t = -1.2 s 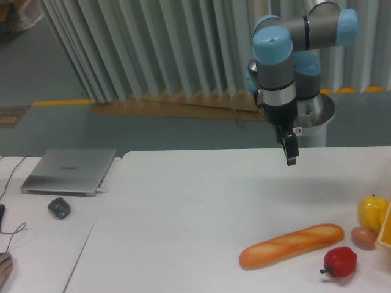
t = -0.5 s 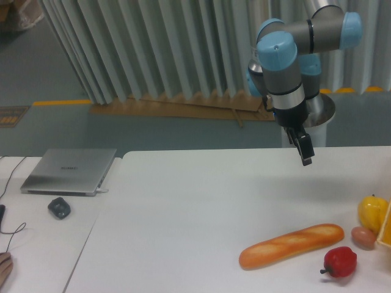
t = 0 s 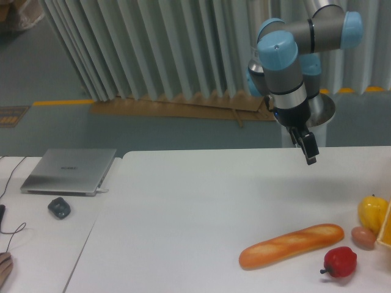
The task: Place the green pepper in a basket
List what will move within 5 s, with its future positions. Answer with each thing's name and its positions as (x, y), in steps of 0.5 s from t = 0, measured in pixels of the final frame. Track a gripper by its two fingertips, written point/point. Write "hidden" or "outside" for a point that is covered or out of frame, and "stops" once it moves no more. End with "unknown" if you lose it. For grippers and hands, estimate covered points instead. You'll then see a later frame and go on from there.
gripper: (311, 163)/(297, 144) (315, 162)/(299, 144) (315, 164)/(299, 146) (318, 165)/(302, 147) (321, 168)/(304, 151) (323, 168)/(306, 151) (328, 169)/(310, 152) (319, 182)/(303, 163) (293, 203)/(280, 181) (265, 209)/(253, 187) (267, 212)/(254, 189)

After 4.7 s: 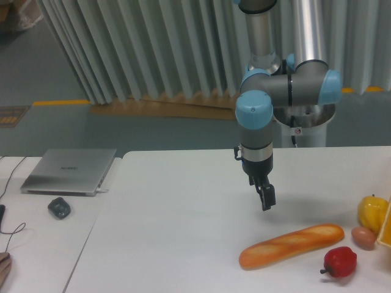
gripper: (266, 210)/(254, 187) (268, 213)/(255, 191) (280, 209)/(272, 196) (315, 195)/(305, 183) (357, 182)/(347, 169) outside/(387, 161) outside outside outside outside/(390, 167) (359, 191)/(345, 168)

